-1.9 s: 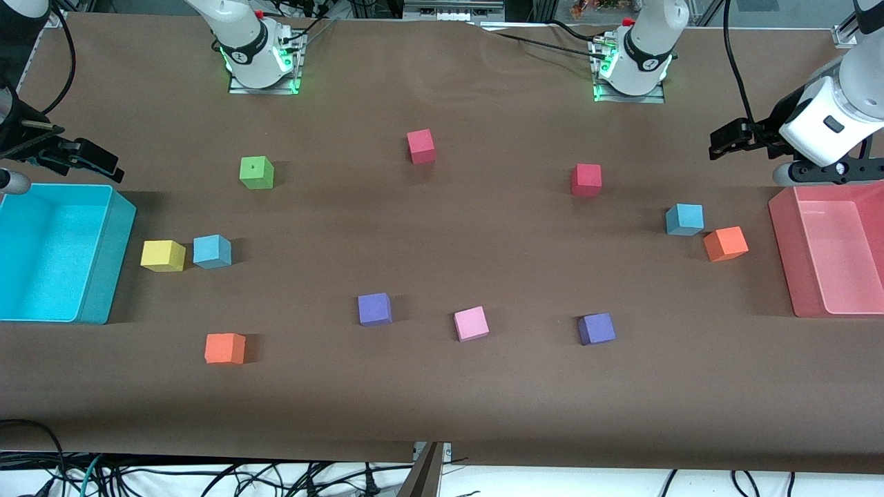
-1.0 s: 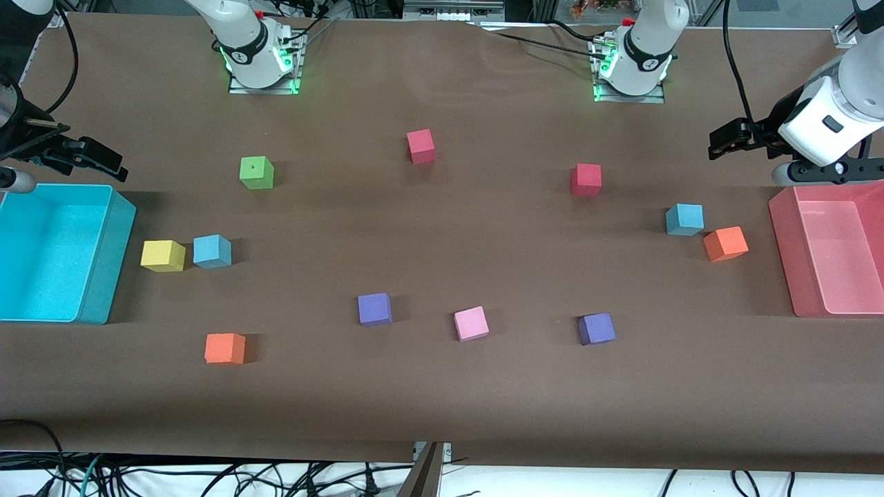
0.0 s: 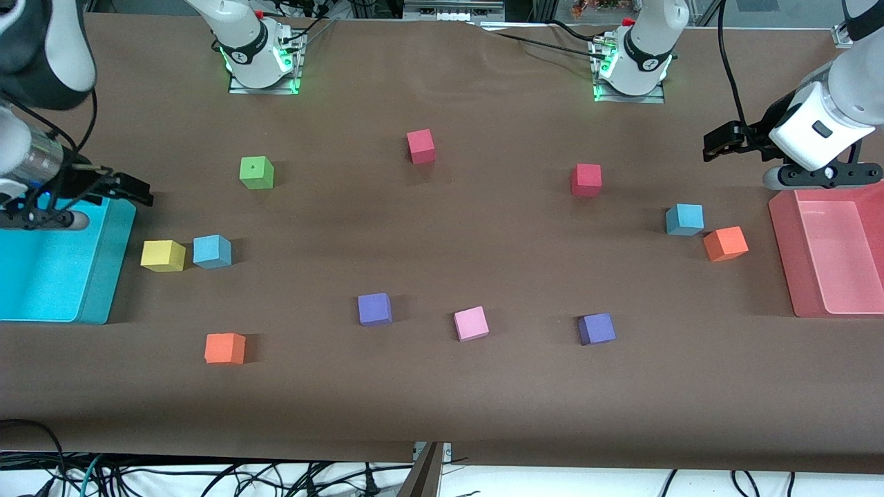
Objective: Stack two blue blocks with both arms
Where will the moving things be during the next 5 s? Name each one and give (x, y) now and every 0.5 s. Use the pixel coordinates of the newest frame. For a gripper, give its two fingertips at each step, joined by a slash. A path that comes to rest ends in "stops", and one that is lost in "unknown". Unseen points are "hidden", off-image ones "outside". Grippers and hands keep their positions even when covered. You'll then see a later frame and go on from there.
light blue block: (211, 251) (211, 251) (211, 251) (211, 251) (211, 251) (221, 249) (234, 247) (258, 244) (358, 250) (433, 261) (445, 262)
robot's right gripper: (102, 200)/(148, 201) (140, 236)/(182, 235) (169, 251)/(208, 248) (181, 253)/(218, 249) (189, 256)/(225, 251) (200, 256)/(223, 253) (182, 250)/(207, 247) (243, 243)/(269, 240) (340, 248)/(365, 248) (425, 259)/(448, 259) (436, 262)/(458, 262)

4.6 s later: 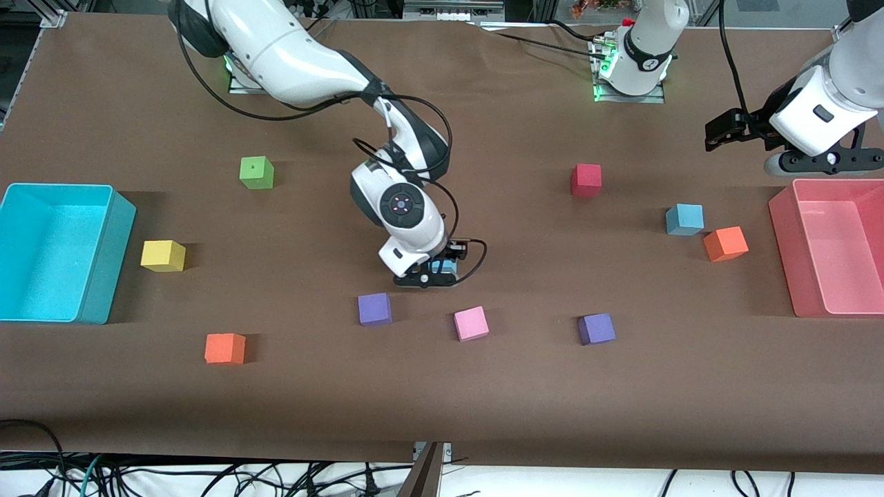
light blue block: (685, 220) (685, 220) (685, 220) (685, 220) (685, 220) (685, 220) (685, 220) (685, 220) (685, 220) (679, 225) (590, 228)
robot's left gripper: (708, 145)/(763, 144) (708, 145)/(763, 144) (708, 145)/(763, 144) (707, 146)/(761, 144) (709, 200)/(758, 196) (692, 234)/(733, 234) (673, 224)/(709, 225) (673, 218)/(709, 219) (671, 219)/(702, 221) (676, 223)/(699, 224) (589, 228)/(614, 230)
robot's right gripper: (429, 259)/(452, 260) (436, 262)/(458, 263) (428, 262)/(464, 262) (425, 265)/(464, 260) (403, 253)/(439, 237) (407, 256)/(434, 234) (406, 265)/(430, 238) (416, 262)/(437, 233) (424, 266)/(442, 236) (426, 269)/(443, 238) (429, 273)/(444, 241)

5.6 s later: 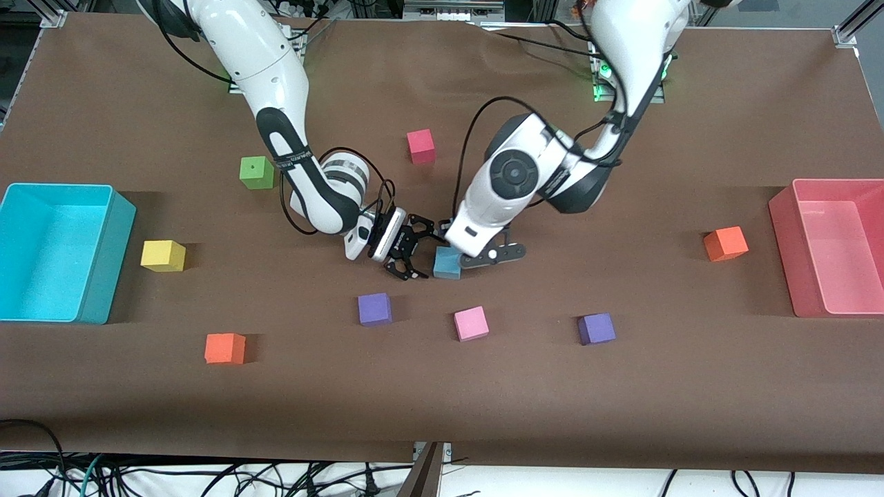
robot's left gripper: (453, 236)/(476, 232) (435, 251)/(458, 248) (435, 254)/(458, 250) (436, 254)/(458, 250) (429, 257)/(464, 251) (434, 262)/(472, 255) (534, 247)/(578, 243) (661, 200)/(710, 201) (715, 164)/(769, 166) stops
robot's right gripper: (428, 275)/(444, 243) (426, 277)/(442, 245) (426, 277)/(442, 245) (426, 277)/(442, 245) (426, 277)/(442, 245) (425, 275)/(442, 243) (409, 252)/(424, 220) (388, 238)/(403, 206) (349, 220)/(365, 189) (253, 214)/(277, 188) (160, 206)/(202, 196)

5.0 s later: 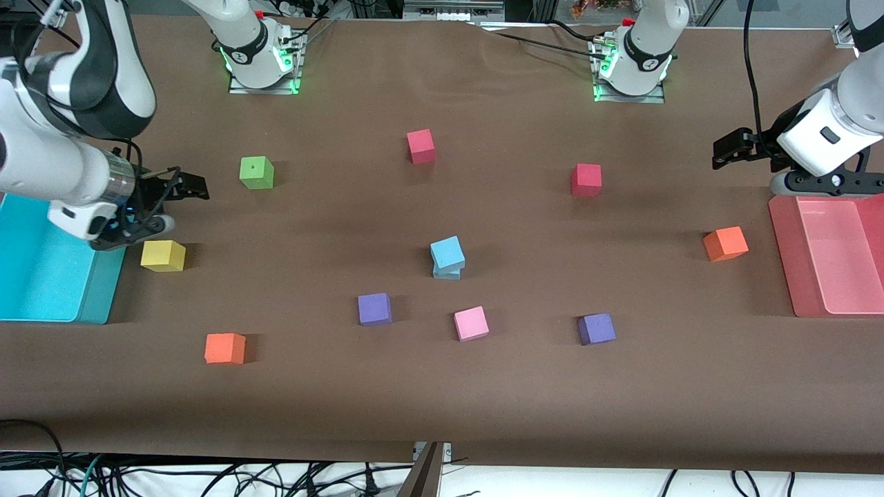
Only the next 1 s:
robot's right gripper: (162, 207)/(204, 196) (110, 195)/(159, 197) (55, 176)/(107, 182)

